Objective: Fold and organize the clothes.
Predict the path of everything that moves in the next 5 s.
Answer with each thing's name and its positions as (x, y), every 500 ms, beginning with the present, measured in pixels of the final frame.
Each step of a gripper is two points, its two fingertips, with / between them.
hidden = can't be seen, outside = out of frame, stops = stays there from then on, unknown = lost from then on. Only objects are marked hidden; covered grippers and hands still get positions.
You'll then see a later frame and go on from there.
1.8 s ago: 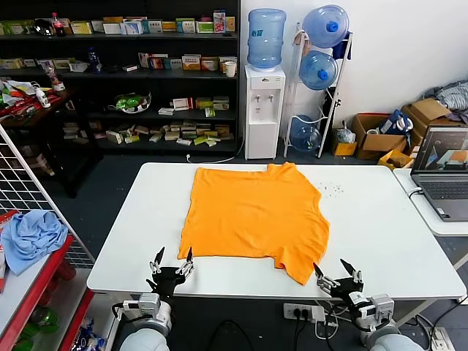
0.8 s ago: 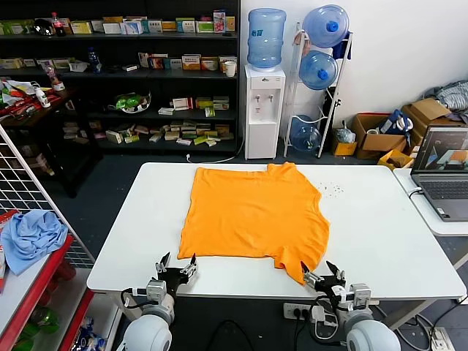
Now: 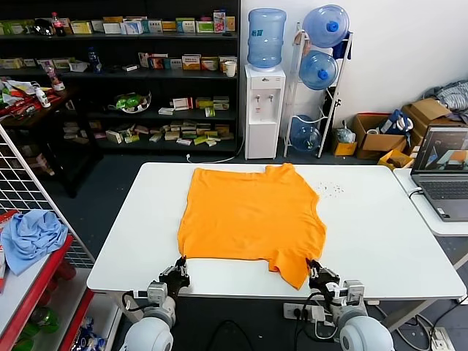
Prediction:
orange T-shirt: (252, 219) (252, 222) (253, 220) (253, 217) (254, 216) (253, 215) (253, 215) (253, 216) (254, 222) (256, 228) (256, 232)
robot's left gripper: (183, 256)/(185, 256) (178, 254)/(179, 254) (178, 259)/(180, 259) (182, 242)/(184, 242) (186, 228)/(188, 228) (178, 229)/(194, 231) (170, 237)/(196, 240) (177, 242)/(191, 243) (181, 247)/(182, 248) (180, 257)/(183, 257) (170, 253)/(188, 256)
robot's right gripper: (312, 260)/(309, 260) (322, 264)/(320, 264) (324, 266)/(322, 267) (326, 239)/(324, 239) (320, 220)/(316, 221) (330, 228)/(311, 231) (337, 242)/(312, 245) (333, 250)/(324, 252) (337, 255)/(335, 255) (341, 265)/(338, 266) (349, 252)/(330, 256)

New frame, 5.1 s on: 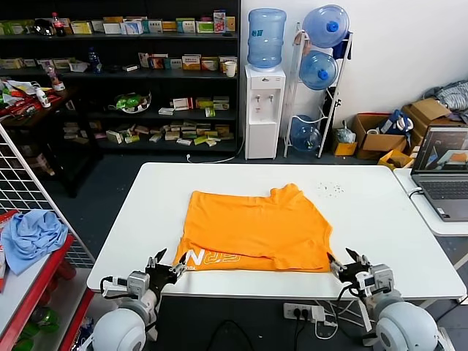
orange T-shirt: (257, 233) (257, 233) (257, 233) (257, 233) (257, 233) (253, 230) (250, 228) (250, 233) (255, 244) stops
robot's left gripper: (166, 250)/(187, 254) (167, 229)/(193, 232) (183, 199)/(206, 201) (191, 187)/(213, 189) (189, 194)/(209, 196) (195, 195)/(202, 196) (196, 194)/(197, 194) (184, 201)/(186, 201) (185, 226)/(186, 226) (179, 234)/(190, 235) (165, 243)/(190, 243)
robot's right gripper: (349, 246)/(327, 250) (347, 212)/(321, 213) (329, 192)/(307, 193) (317, 190)/(297, 190) (310, 197)/(293, 199) (300, 194)/(295, 194) (303, 192)/(301, 192) (313, 202)/(311, 202) (322, 236)/(320, 236) (328, 240)/(315, 243) (334, 239)/(308, 246)

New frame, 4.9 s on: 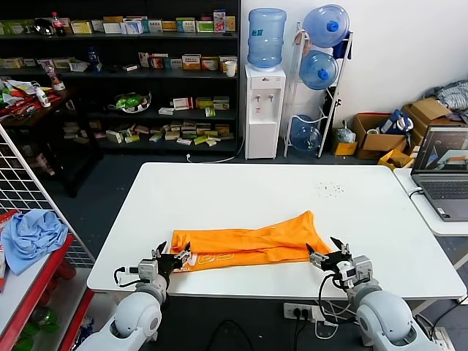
orange T-shirt: (254, 246) (254, 246) (250, 246) (211, 240) (188, 236) (201, 236) (213, 236) (220, 236) stops
robot's left gripper: (167, 241)/(190, 243) (171, 247)/(188, 245) (178, 245)/(180, 245) (150, 233)/(152, 233) (119, 219)/(121, 219) (173, 221)/(175, 221) (227, 221)/(229, 221) (236, 219)/(251, 218) (201, 225)/(225, 224) (173, 233)/(196, 232) (175, 231)/(196, 229)
robot's right gripper: (333, 239)/(308, 245) (333, 241)/(306, 247) (332, 241)/(305, 247) (336, 235)/(308, 240) (338, 231)/(309, 236) (342, 232)/(313, 237) (342, 232)/(313, 237) (337, 231)/(309, 236) (335, 233)/(308, 239) (337, 238)/(310, 244) (338, 238)/(310, 244)

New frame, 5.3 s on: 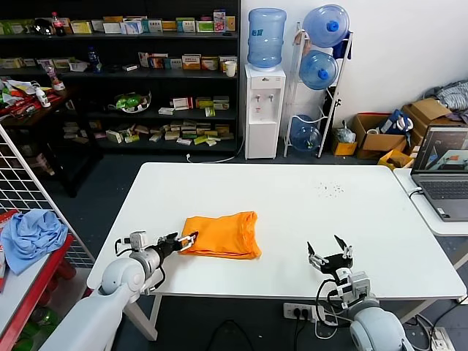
orange T-shirt: (220, 236) (221, 236) (212, 236) (168, 232) (123, 227) (119, 227) (115, 227) (142, 226) (178, 227) (214, 229) (229, 230)
robot's left gripper: (177, 234)/(198, 233) (184, 235)/(197, 234) (190, 233)/(192, 233) (144, 231)/(146, 231) (75, 205)/(78, 206) (60, 190)/(62, 191) (113, 205)/(115, 206) (166, 214)/(168, 215) (231, 222)/(234, 223) (259, 214)/(271, 213) (235, 211)/(261, 210)
robot's right gripper: (337, 237)/(310, 243) (335, 237)/(307, 243) (333, 237)/(305, 243) (328, 233)/(300, 240) (323, 229)/(295, 236) (322, 231)/(295, 238) (326, 235)/(298, 242) (331, 238)/(304, 245) (341, 241)/(313, 247) stops

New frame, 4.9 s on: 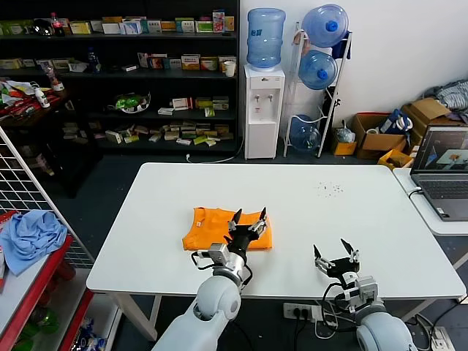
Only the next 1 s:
robot's left gripper: (247, 209)/(271, 207) (184, 225)/(211, 228) (158, 224)/(185, 230)
robot's right gripper: (344, 240)/(316, 246) (348, 236)/(320, 240) (363, 235)/(333, 237)

